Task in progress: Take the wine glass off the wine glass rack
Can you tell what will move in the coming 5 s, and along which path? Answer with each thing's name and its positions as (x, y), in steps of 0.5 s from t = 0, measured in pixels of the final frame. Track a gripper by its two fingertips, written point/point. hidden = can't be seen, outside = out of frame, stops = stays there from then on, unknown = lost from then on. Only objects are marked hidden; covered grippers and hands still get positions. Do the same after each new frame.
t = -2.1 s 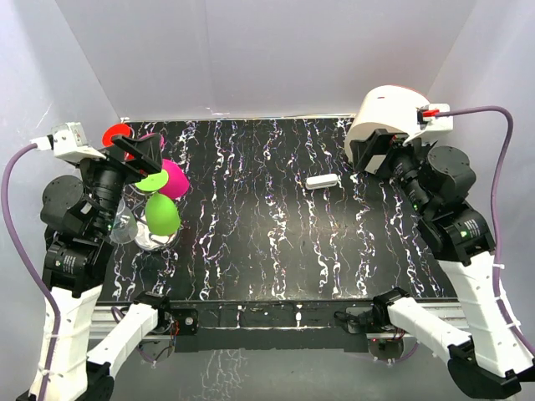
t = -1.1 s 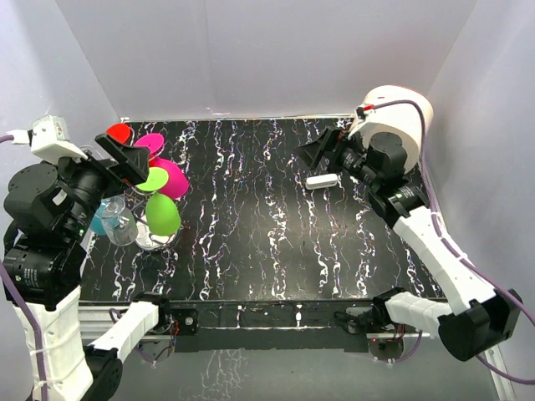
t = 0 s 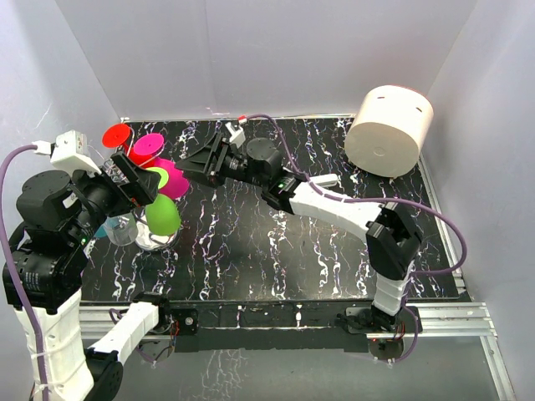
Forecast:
green wine glass: (159, 203) (159, 203) (159, 201) (157, 196) (155, 196) (152, 200) (148, 202) (144, 198) (145, 196) (153, 191) (173, 175)
pink wine glass: (164, 168) (164, 168) (164, 167) (164, 166) (164, 167) (164, 167) (164, 168) (164, 168) (164, 168) (164, 164) (164, 157)
robot's right gripper: (176, 165)/(183, 173) (165, 176)/(170, 183) (162, 174)/(164, 177) (162, 174)/(162, 175) (161, 177)/(161, 177) (164, 178)/(164, 179) (158, 183)/(158, 184) (153, 178)/(153, 179) (154, 173)/(154, 174) (161, 167)/(161, 168) (175, 159)/(176, 159)

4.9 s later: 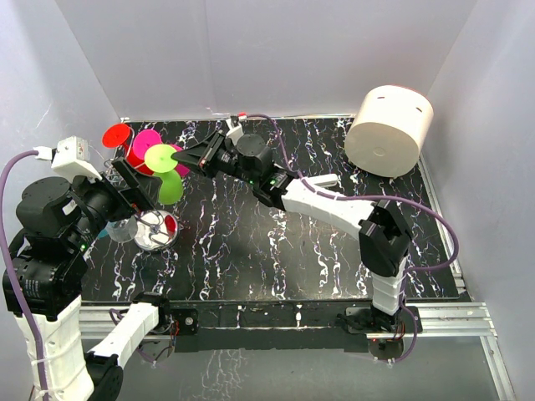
green wine glass: (165, 173) (203, 184) (240, 188) (264, 175) (260, 171) (254, 175) (252, 178) (247, 173) (247, 161) (252, 159) (256, 157)
pink wine glass: (164, 155) (164, 163) (164, 169) stops
robot's left gripper: (125, 187)/(160, 177) (128, 187)/(162, 178) (173, 166)/(198, 160) (224, 171)/(240, 167) (231, 176)/(245, 173) (242, 176)/(247, 175) (246, 178)/(246, 177) (239, 174)/(240, 174) (232, 163)/(232, 163) (231, 162)/(231, 162) (224, 162)/(222, 163)
robot's right gripper: (174, 156)/(174, 157) (189, 170)/(190, 171) (253, 182)/(254, 182) (273, 171)/(273, 170) (269, 168)/(269, 168) (265, 169)/(265, 169) (264, 170)/(264, 168) (277, 161)/(285, 158) (274, 166)/(272, 166) (279, 162)/(271, 161) (291, 153)/(288, 153)

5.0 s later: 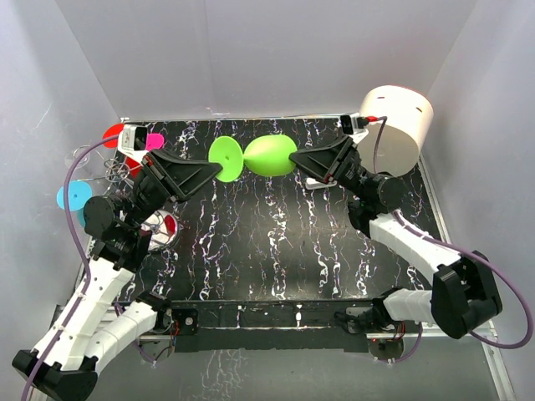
green wine glass: (255, 157) (270, 151) (324, 185) (346, 182) (362, 180) (366, 182) stops
robot's left gripper: (225, 163)/(223, 163) (218, 164)/(218, 157) (195, 176)/(209, 167) (189, 174)/(206, 165) (161, 167)/(183, 161) (138, 157)/(168, 152) (130, 155)/(164, 148) (135, 142)/(175, 134) (132, 145)/(173, 137) (123, 150)/(160, 138) (128, 151)/(164, 138)
robot's right gripper: (289, 154)/(286, 153) (298, 149)/(298, 149) (329, 173)/(330, 174) (345, 169)/(346, 169) (359, 166)/(360, 167) (359, 168)/(360, 169) (354, 157)/(366, 162) (311, 145)/(332, 149) (285, 157)/(302, 157) (283, 158)/(299, 158) (282, 159)/(298, 159)

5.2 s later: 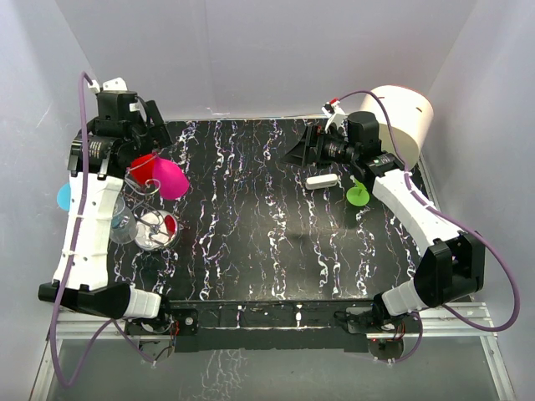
pink wine glass: (164, 168) (164, 168) (164, 168) (165, 165) (166, 167) (160, 169) (155, 160) (164, 138) (212, 127) (239, 137) (256, 152)
robot's left gripper: (126, 151)/(161, 138) (132, 149)/(166, 136) (135, 146)/(163, 136) (138, 143)/(165, 134) (142, 144)/(170, 137) (135, 151)/(163, 144) (126, 143)/(155, 137) (136, 114)/(165, 108) (173, 100)/(190, 91) (197, 120)/(202, 108) (207, 140)/(207, 125)
robot's right gripper: (282, 159)/(298, 158) (282, 159)/(298, 158) (282, 159)/(298, 159) (281, 160)/(297, 160) (281, 159)/(297, 160) (280, 159)/(296, 160) (279, 160)/(295, 161) (279, 161)/(295, 162) (265, 154)/(272, 158) (268, 139)/(264, 139) (259, 148)/(259, 148)

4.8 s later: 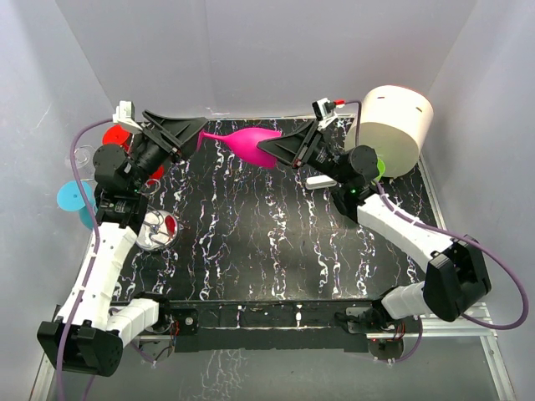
pink wine glass: (246, 145) (276, 164) (344, 227) (388, 220) (401, 199) (400, 189) stops
robot's left gripper: (205, 131)/(205, 119) (204, 156)/(209, 139) (201, 153)/(210, 142) (179, 138)/(197, 135) (166, 136)/(192, 135) (165, 140)/(194, 141) (164, 141)/(193, 140) (163, 140)/(193, 138) (158, 146)/(189, 140) (117, 140)/(157, 130) (105, 130)/(143, 122)
robot's right gripper: (258, 142)/(257, 143) (278, 157)/(278, 157) (337, 219)/(338, 220) (374, 214)/(375, 214) (392, 189)/(393, 189) (391, 178)/(392, 178) (389, 179)/(392, 180) (389, 172)/(400, 179) (360, 146)/(382, 153) (274, 181)/(290, 173) (266, 191)/(282, 179)

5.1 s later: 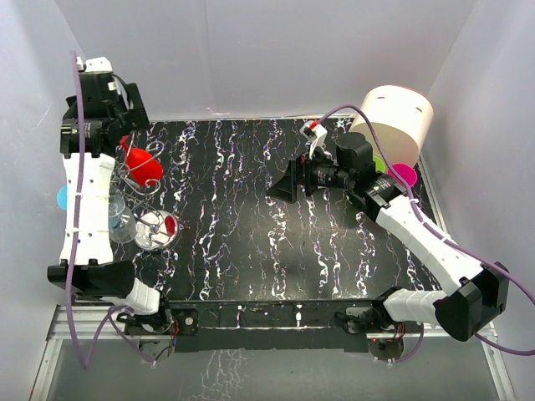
red wine glass: (135, 155) (135, 155) (135, 155) (135, 155) (135, 155) (134, 155) (134, 154) (135, 148) (135, 143) (138, 144) (132, 149)
robot's left gripper: (99, 129)/(137, 120) (91, 135)/(125, 120) (95, 140)/(126, 122) (100, 140)/(129, 123) (99, 141)/(128, 124) (101, 141)/(127, 126) (102, 140)/(125, 126) (100, 137)/(124, 124) (103, 127)/(127, 115) (108, 128)/(131, 117) (101, 132)/(126, 122)

